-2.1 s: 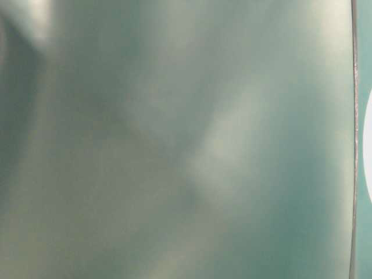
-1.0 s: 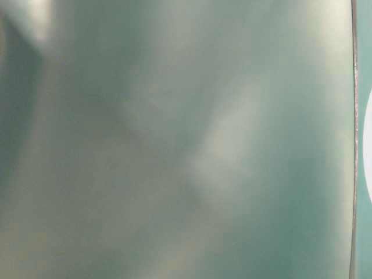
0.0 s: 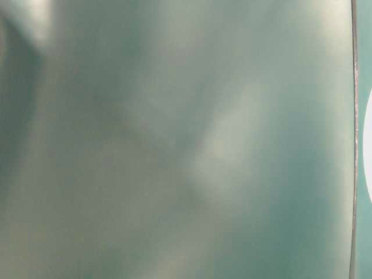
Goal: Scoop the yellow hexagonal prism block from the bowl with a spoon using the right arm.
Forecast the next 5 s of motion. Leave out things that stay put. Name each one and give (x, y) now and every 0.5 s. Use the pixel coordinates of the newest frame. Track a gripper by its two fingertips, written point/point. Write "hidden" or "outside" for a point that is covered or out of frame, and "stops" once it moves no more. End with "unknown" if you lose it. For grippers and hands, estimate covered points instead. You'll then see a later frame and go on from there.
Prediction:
red plastic spoon: hidden hidden hidden hidden hidden (340, 50) (334, 63) (334, 56) (339, 59) (345, 66) (339, 100)
robot's right gripper: outside outside outside outside outside outside/(290, 10) (308, 46)/(311, 52) (333, 61)/(331, 65) (368, 62)/(361, 64) outside outside/(366, 130)

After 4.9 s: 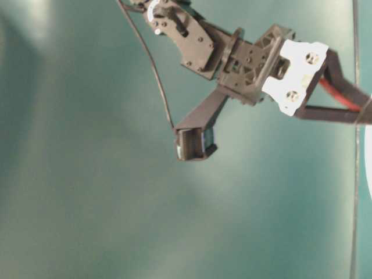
red plastic spoon: (341, 96) (333, 118) (335, 134) (336, 139) (341, 152) (336, 129) (332, 106) hidden hidden hidden hidden
yellow hexagonal block: hidden hidden hidden (371, 212) (369, 223) hidden hidden hidden hidden hidden hidden
robot's right gripper: outside/(369, 125) (358, 144)/(352, 137) (333, 148)/(331, 141) (331, 150)/(329, 143) (326, 156)/(324, 148) (328, 155)/(326, 147) (311, 104)/(310, 104) outside outside outside outside

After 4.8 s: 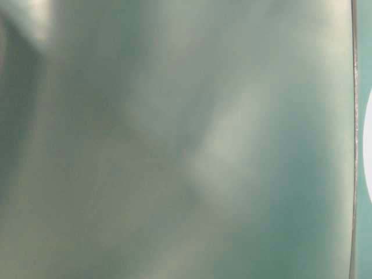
robot's right gripper: outside outside outside/(313, 4) (292, 104)/(292, 106) (285, 182)/(286, 168) (313, 202)/(312, 180) (337, 215)/(335, 187) outside/(366, 182) outside outside outside

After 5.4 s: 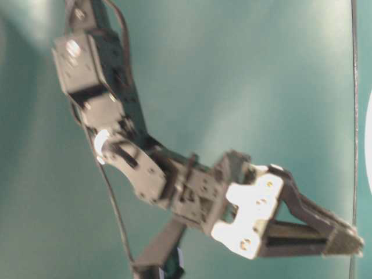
white bowl: (369, 144) (369, 144) (369, 144) (369, 144) (367, 140) (364, 109) (361, 80) (364, 76) (368, 76) stops
robot's right gripper: (348, 260)/(340, 238) (333, 159)/(329, 149) (341, 90)/(348, 65) outside outside (369, 67)/(370, 52) (371, 30)/(371, 15) (364, 43)/(366, 15) (329, 70)/(325, 48) (312, 180)/(305, 152) outside/(359, 178)

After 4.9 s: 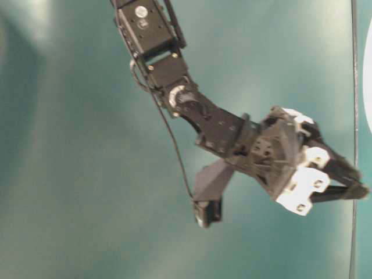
yellow hexagonal block: hidden hidden hidden hidden hidden hidden (324, 133) (330, 60) hidden hidden hidden
robot's right gripper: (364, 207)/(351, 176) outside outside outside outside (353, 233)/(347, 208) (320, 131)/(316, 114) (332, 67)/(330, 55) (337, 57)/(334, 46) (360, 18)/(356, 4) outside

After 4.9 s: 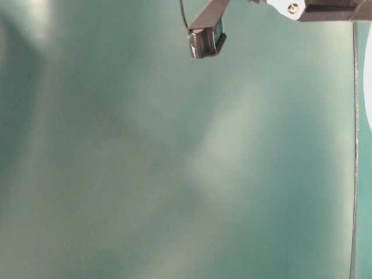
white bowl: (368, 76) (368, 76) (363, 86) (365, 96) (367, 108) (368, 128) (368, 133) (369, 144) stops
robot's right gripper: outside/(371, 7) outside outside (369, 87)/(367, 75) (366, 105)/(364, 92) (368, 124)/(367, 110) (368, 127)/(367, 112) (368, 130)/(366, 111) (362, 140)/(360, 113) (301, 79)/(309, 72) outside

